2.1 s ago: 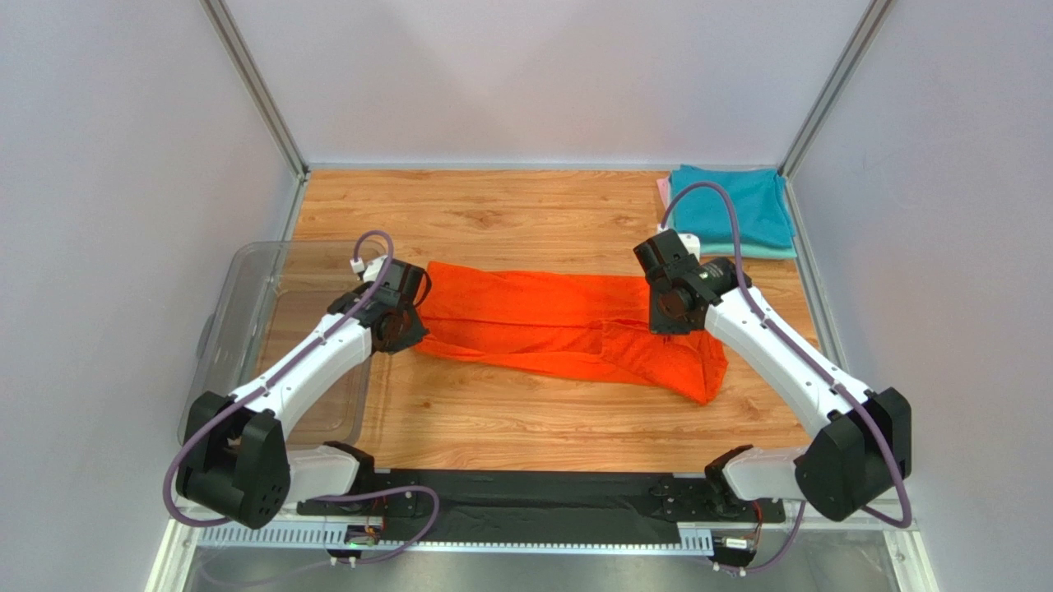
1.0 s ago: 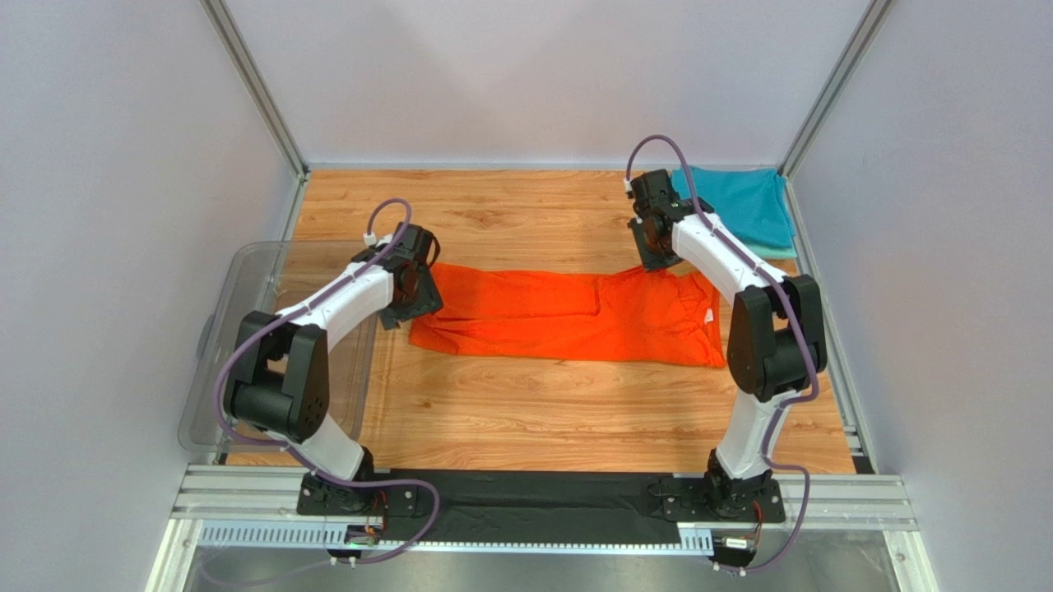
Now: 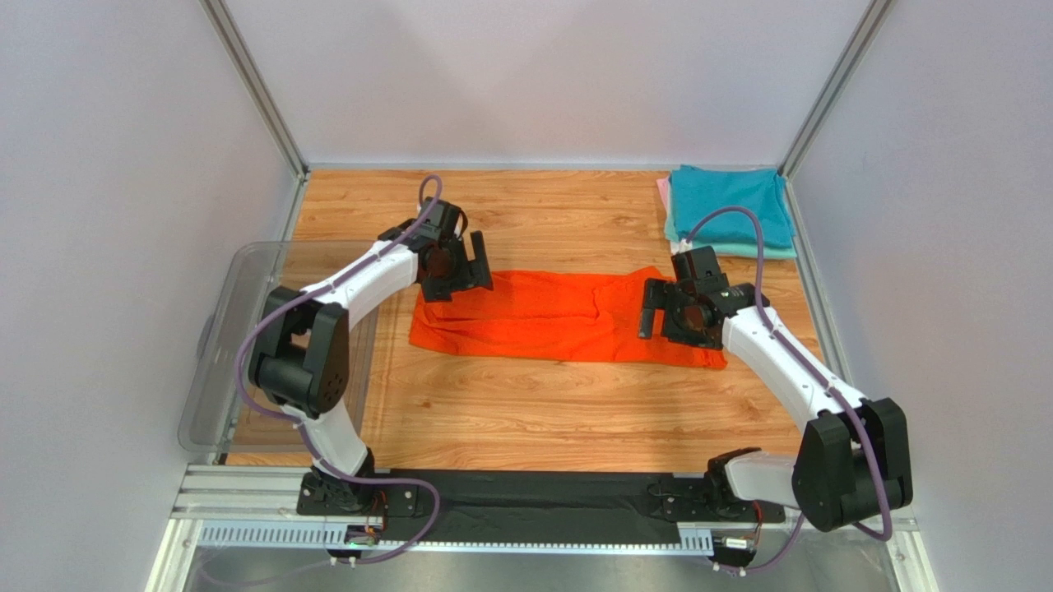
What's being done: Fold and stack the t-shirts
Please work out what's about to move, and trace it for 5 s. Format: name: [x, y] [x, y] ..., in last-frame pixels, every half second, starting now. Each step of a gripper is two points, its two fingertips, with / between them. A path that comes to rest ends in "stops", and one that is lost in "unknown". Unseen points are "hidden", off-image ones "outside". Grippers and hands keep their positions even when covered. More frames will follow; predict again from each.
orange t-shirt: [569, 316] [566, 323] [548, 342] [533, 328] stops
robot's left gripper: [453, 298]/[492, 287] [457, 316]/[495, 306] [464, 385]/[502, 375] [501, 418]/[539, 411] [520, 405]/[560, 402] [462, 398]/[505, 394] [433, 413]/[473, 407] [442, 426]/[479, 420] [449, 436]/[486, 429] [465, 440]/[475, 438] [462, 441]/[465, 441]
robot's right gripper: [645, 334]/[692, 342] [634, 326]/[678, 337] [599, 276]/[638, 287] [536, 228]/[572, 234] [527, 214]/[561, 217] [550, 222]/[590, 224] [514, 409]/[553, 395] [513, 441]/[550, 428] [536, 450]/[573, 434] [538, 464]/[565, 437] [546, 452]/[561, 438]

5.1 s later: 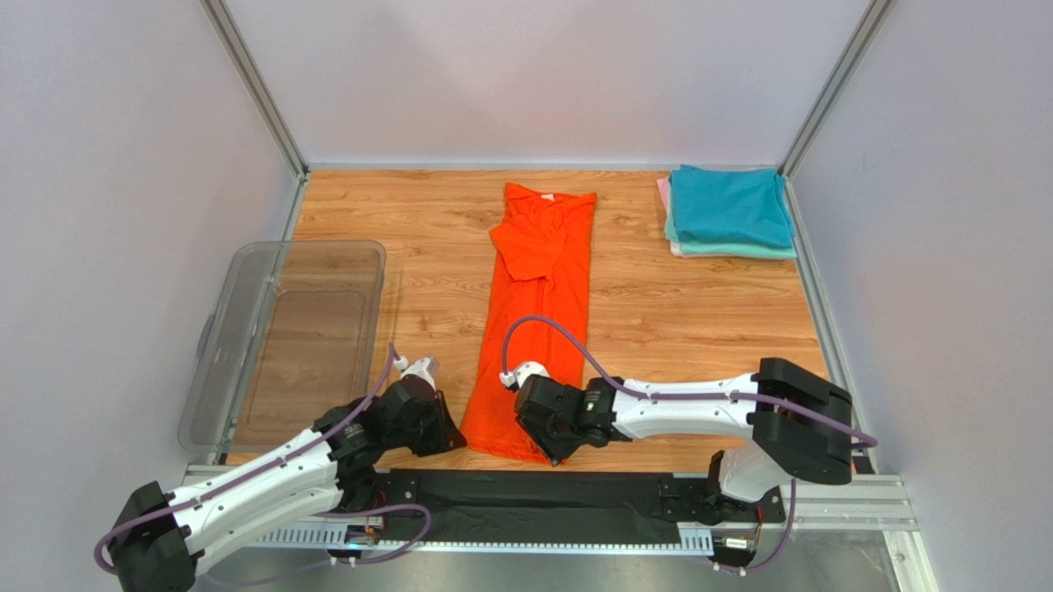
orange t-shirt: [535, 324] [535, 325] [537, 330] [538, 332] [536, 334] [536, 334] [538, 340] [541, 317] [541, 305] [541, 299] [541, 296]
robot's left gripper: [462, 442]/[464, 442] [464, 442]/[464, 442] [465, 442]/[465, 442] [466, 444]/[466, 444] [467, 451]/[467, 451] [464, 456]/[464, 456] [460, 444]/[460, 444] [469, 394]/[469, 394] [480, 330]/[480, 330] [490, 299]/[490, 299] [498, 296]/[498, 296]
robot's right gripper: [546, 454]/[559, 441] [553, 452]/[553, 452] [563, 459]/[563, 458] [566, 471]/[571, 467] [556, 483]/[571, 464] [563, 474]/[566, 470] [563, 481]/[564, 479] [572, 412]/[574, 411] [585, 352]/[586, 351] [587, 325]/[588, 324] [585, 318]/[588, 317]

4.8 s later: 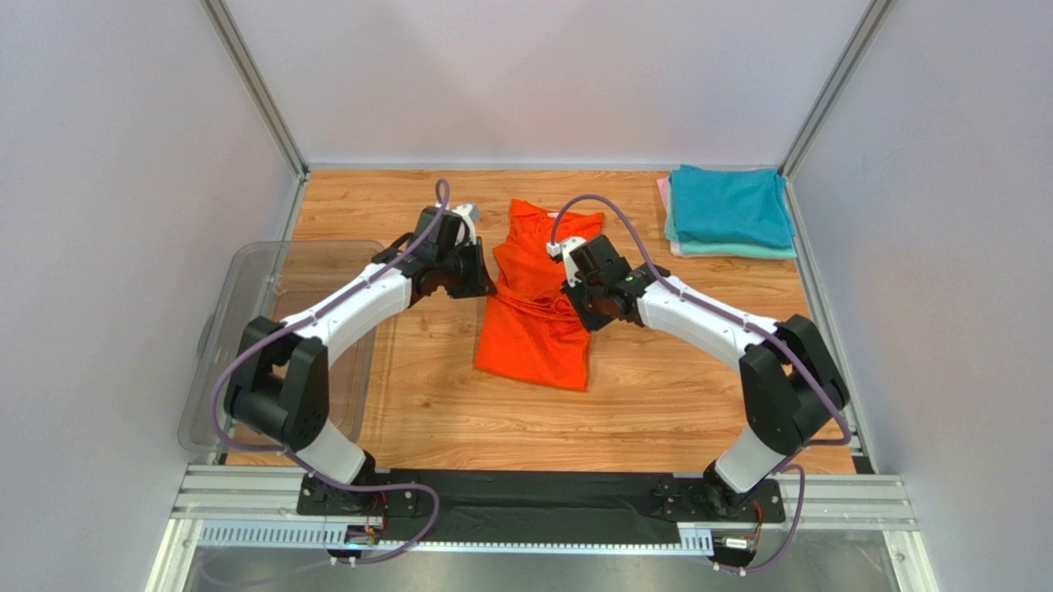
robot's left gripper: [495, 291]/[495, 291] [489, 296]/[505, 294] [458, 291]/[497, 287] [430, 353]/[466, 348] [429, 369]/[463, 362] [435, 377]/[470, 368] [453, 365]/[485, 355] [467, 360]/[483, 356] [482, 362]/[487, 361] [480, 373]/[482, 373] [481, 380]/[481, 380]
robot's right gripper: [585, 321]/[587, 320] [580, 318]/[597, 309] [560, 309]/[598, 291] [523, 333]/[555, 317] [513, 300]/[545, 289] [521, 278]/[556, 265] [574, 326]/[611, 328] [589, 339]/[627, 343] [590, 349]/[628, 355] [585, 362]/[622, 367] [579, 383]/[609, 383]

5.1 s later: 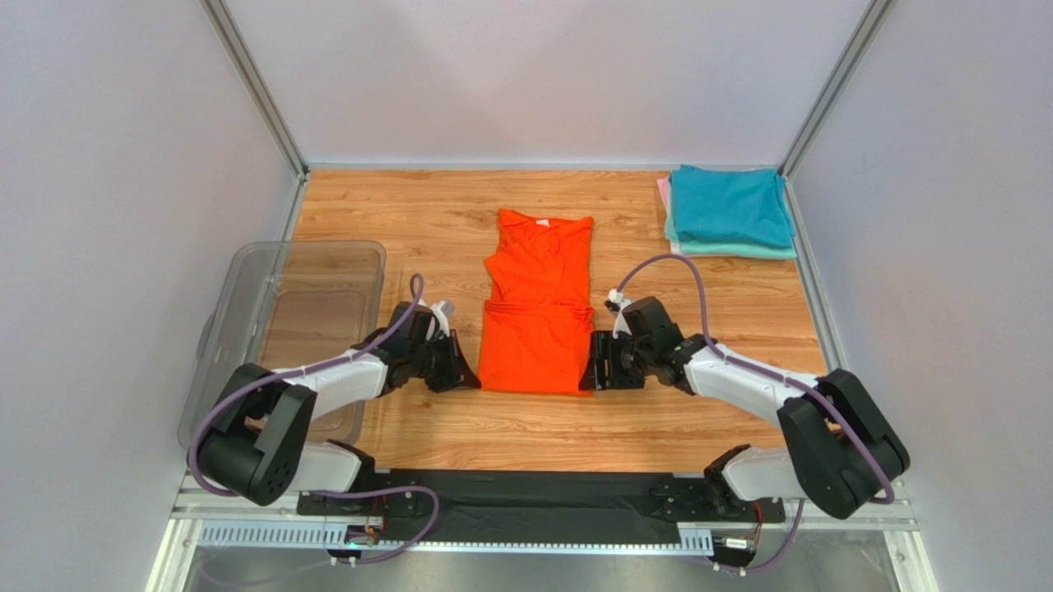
orange t-shirt: [540, 303] [538, 310] [539, 341] [532, 374] [530, 374] [532, 369] [533, 365] stops
robot's left gripper: [479, 384]/[479, 384] [473, 391]/[473, 391] [456, 386]/[456, 386] [445, 378]/[445, 378] [455, 350]/[455, 350] [464, 321]/[464, 321] [481, 298]/[481, 298] [495, 287]/[495, 287] [480, 286]/[515, 279] [503, 278]/[536, 277] [515, 298]/[546, 293]
robot's right gripper: [580, 386]/[600, 385] [578, 398]/[578, 398] [575, 435]/[575, 435] [578, 439]/[578, 439] [581, 407]/[581, 407] [589, 374]/[589, 374] [600, 344]/[600, 344] [604, 328]/[604, 328] [593, 303]/[615, 318] [567, 314]/[596, 322] [557, 321]/[587, 333]

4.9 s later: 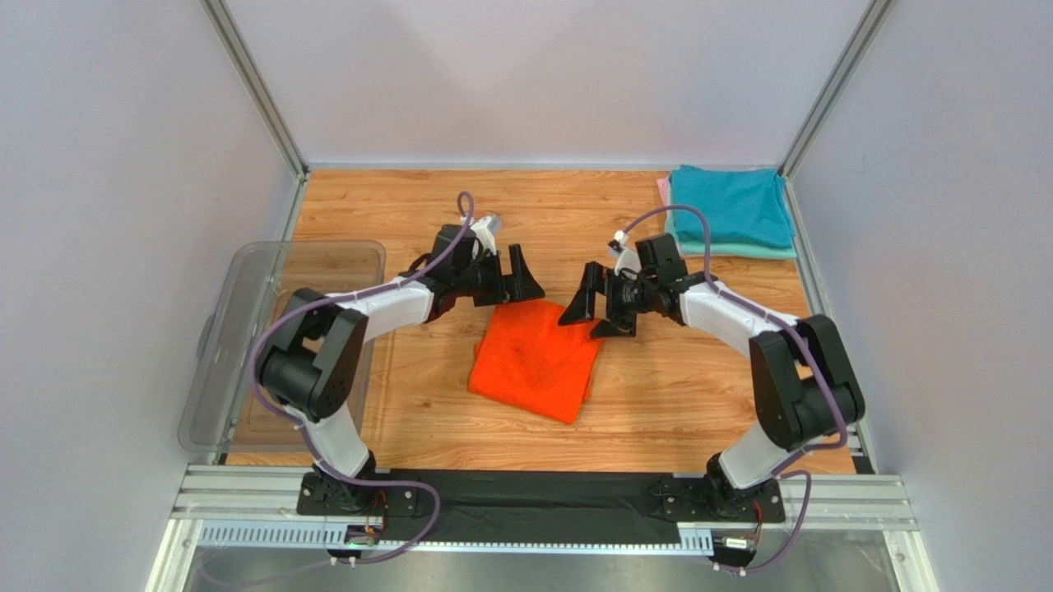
orange t-shirt: [536, 357] [540, 361] [545, 363] [546, 363] [546, 363] [545, 363] [542, 363] [574, 326] [630, 273] [665, 228] [689, 187]
robot's left gripper: [513, 297]/[544, 293] [513, 300]/[544, 295] [498, 315]/[530, 312] [413, 305]/[453, 303] [395, 378]/[434, 368] [394, 377]/[433, 367] [396, 378]/[435, 368] [396, 378]/[435, 369] [390, 379]/[429, 367] [385, 381]/[425, 367] [381, 385]/[423, 369]
robot's right gripper: [560, 321]/[589, 333] [557, 320]/[587, 332] [566, 314]/[603, 313] [618, 332]/[660, 333] [595, 349]/[636, 357] [572, 351]/[604, 355] [569, 352]/[579, 352] [588, 322]/[589, 322] [645, 252]/[645, 251] [686, 203]/[687, 202] [701, 168]/[701, 168]

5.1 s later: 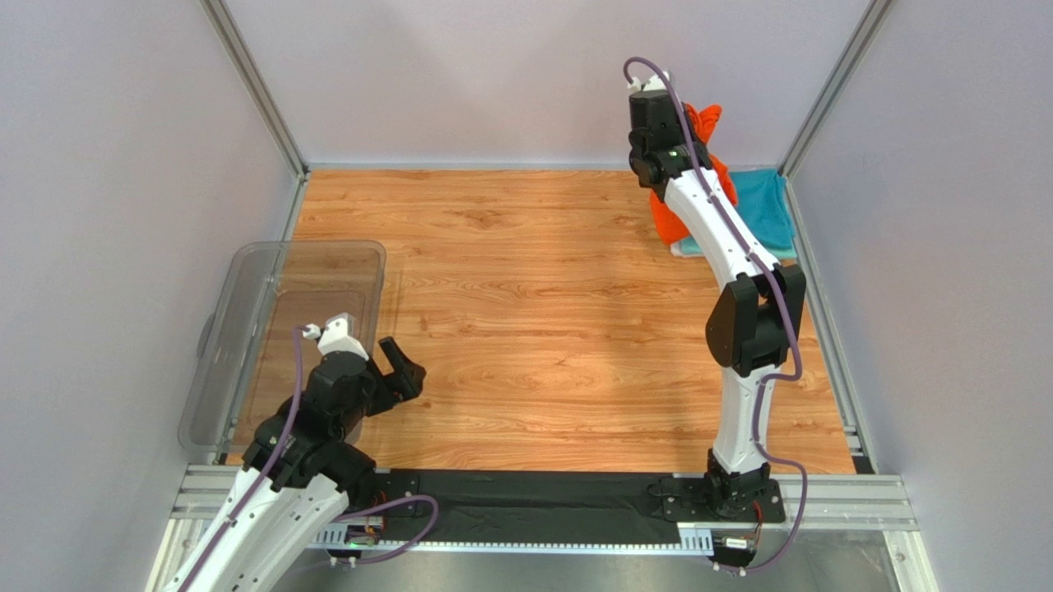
orange t-shirt: [693, 181] [698, 174] [704, 171] [716, 185] [724, 194] stops
robot's right gripper: [706, 149]/[707, 149] [714, 140]/[714, 139] [733, 141]/[734, 141] [748, 159]/[749, 159] [749, 182]/[780, 180] [744, 175]/[791, 176] [726, 149]/[773, 154] [723, 193]/[764, 201] [723, 187]/[764, 195] [709, 203]/[758, 220] [689, 318]/[733, 339]

